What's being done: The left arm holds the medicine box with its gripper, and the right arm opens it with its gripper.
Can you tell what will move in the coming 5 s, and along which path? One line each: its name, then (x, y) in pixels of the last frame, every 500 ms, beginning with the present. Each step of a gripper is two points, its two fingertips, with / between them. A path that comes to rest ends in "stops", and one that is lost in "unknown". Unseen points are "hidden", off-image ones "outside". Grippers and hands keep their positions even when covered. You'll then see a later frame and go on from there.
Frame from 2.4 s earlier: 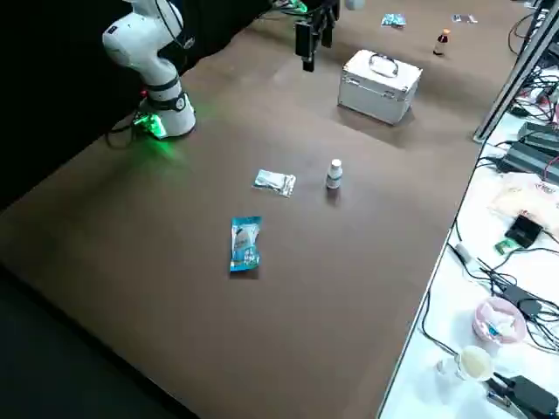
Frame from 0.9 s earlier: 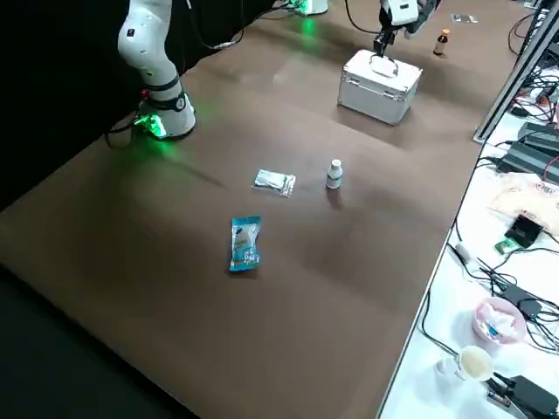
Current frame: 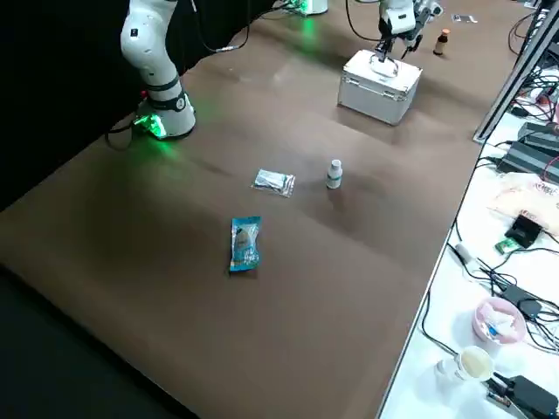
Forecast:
left gripper: (381, 61)/(383, 57) (381, 61)/(383, 57) (380, 61)/(383, 57) (380, 61)/(383, 58) (380, 61)/(383, 58) (380, 61)/(383, 58) (375, 60)/(381, 58) (370, 60)/(378, 59) (365, 63)/(374, 63) (360, 69)/(368, 69) (359, 71)/(368, 71)
right gripper: (389, 54)/(402, 59) (391, 57)/(402, 61) (393, 60)/(402, 64) stops

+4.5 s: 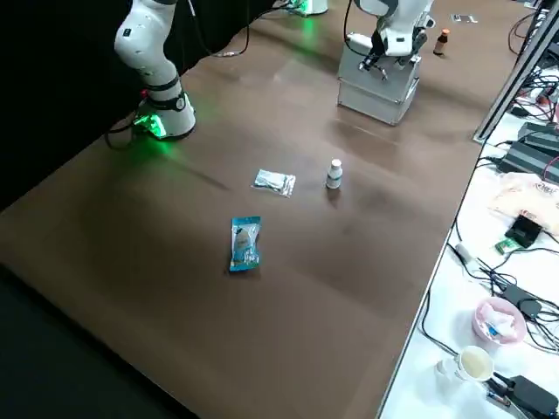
left gripper: (360, 70)/(368, 69) (359, 71)/(368, 71) (361, 93)/(366, 91) (353, 110)/(358, 105) (339, 121)/(344, 116) (325, 132)/(330, 126) (319, 116)/(328, 103) (315, 86)/(332, 62) (315, 73)/(334, 47) (316, 68)/(335, 44) (318, 63)/(336, 41)
right gripper: (395, 64)/(403, 66) (395, 64)/(403, 66) (395, 64)/(403, 66) (396, 63)/(405, 65) (399, 61)/(409, 64) (402, 60)/(413, 62) outside outside outside outside outside

